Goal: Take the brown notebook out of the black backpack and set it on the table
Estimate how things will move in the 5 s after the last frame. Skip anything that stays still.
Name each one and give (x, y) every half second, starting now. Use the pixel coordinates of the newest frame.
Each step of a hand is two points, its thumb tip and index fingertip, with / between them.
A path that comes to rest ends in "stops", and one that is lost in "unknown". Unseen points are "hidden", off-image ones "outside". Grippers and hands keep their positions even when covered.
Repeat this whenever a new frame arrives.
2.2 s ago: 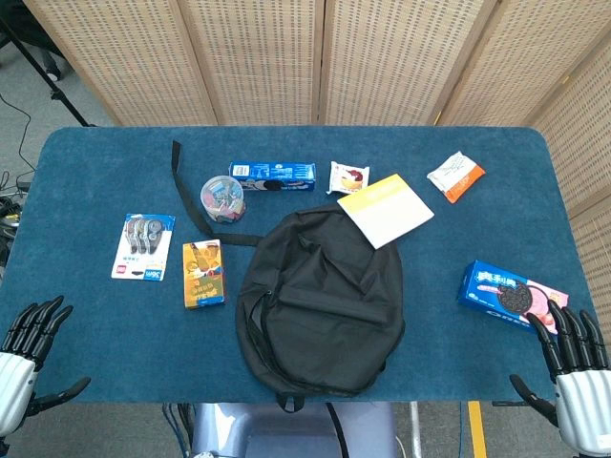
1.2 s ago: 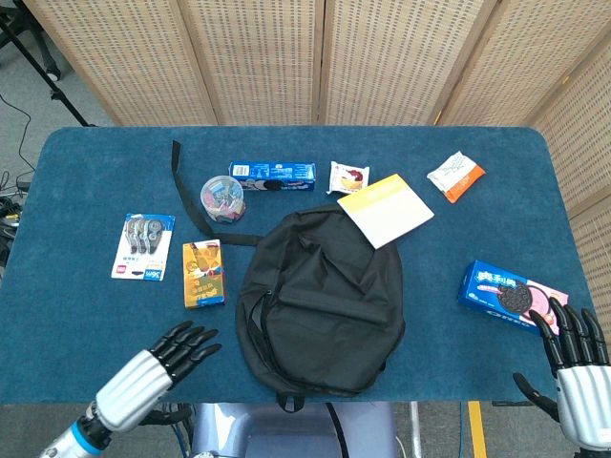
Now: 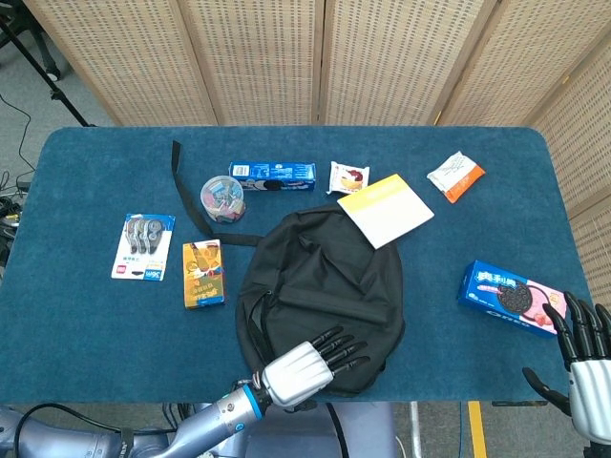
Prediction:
left robot hand: (317, 405)/(369, 359) (329, 388)/(371, 355) (335, 371)/(351, 353) (332, 331)/(343, 314) (330, 285)/(343, 267) (340, 256)/(351, 236) (351, 264)/(364, 244) (350, 263)/(363, 243) (344, 261)/(356, 241) (343, 265)/(355, 246) (338, 266)/(351, 247)
right robot hand: (523, 368)/(544, 304) (522, 368)/(542, 304) (520, 369)/(538, 305) (506, 365)/(509, 306) (460, 362)/(444, 322) (412, 384)/(390, 349) (367, 385)/(341, 355) (323, 364)/(305, 345) (315, 340)/(306, 320) (313, 322)/(306, 305) (317, 317)/(309, 305)

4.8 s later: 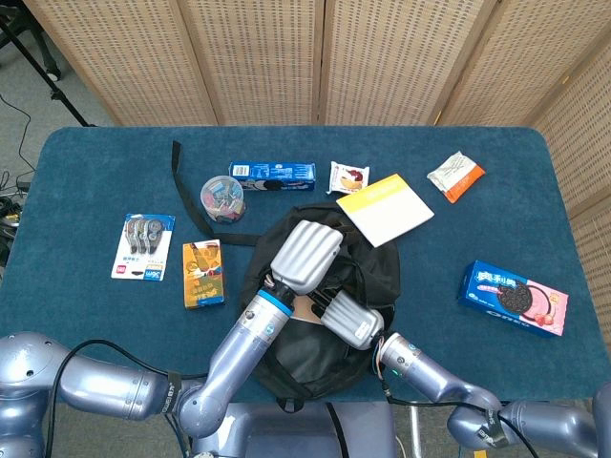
brown spiral notebook: (325, 288) (325, 287) (323, 281) (323, 281) (317, 291) (326, 316) (363, 342) (440, 344) (433, 289) (421, 246) (444, 246)
left robot hand: (340, 265)/(352, 246) (336, 266)/(348, 247) (328, 260)/(342, 240) (327, 260)/(341, 241) (327, 258)/(339, 238) (324, 254)/(335, 233) (319, 250)/(330, 229) (314, 249)/(324, 228) (310, 253)/(320, 233) (310, 258)/(322, 238) (317, 268)/(332, 248)
right robot hand: (318, 319)/(311, 305) (315, 315)/(305, 304) (311, 312)/(302, 301) (311, 314)/(299, 304) (332, 327)/(320, 320) (351, 339)/(339, 334) (397, 336)/(385, 329) (468, 316)/(455, 304) (471, 268)/(459, 254) (448, 210)/(433, 189) (484, 208)/(467, 160)

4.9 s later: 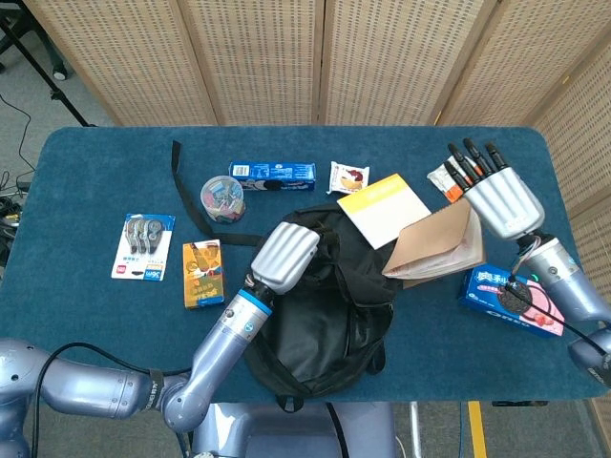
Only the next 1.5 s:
brown spiral notebook: (437, 245) (471, 249) stops
left robot hand: (316, 266)/(329, 246) (321, 277)/(344, 254) (263, 297)/(284, 227) (176, 309)/(172, 229)
right robot hand: (462, 204)/(445, 163) (571, 225)/(558, 147) (577, 270)/(566, 201) (569, 308)/(572, 241)

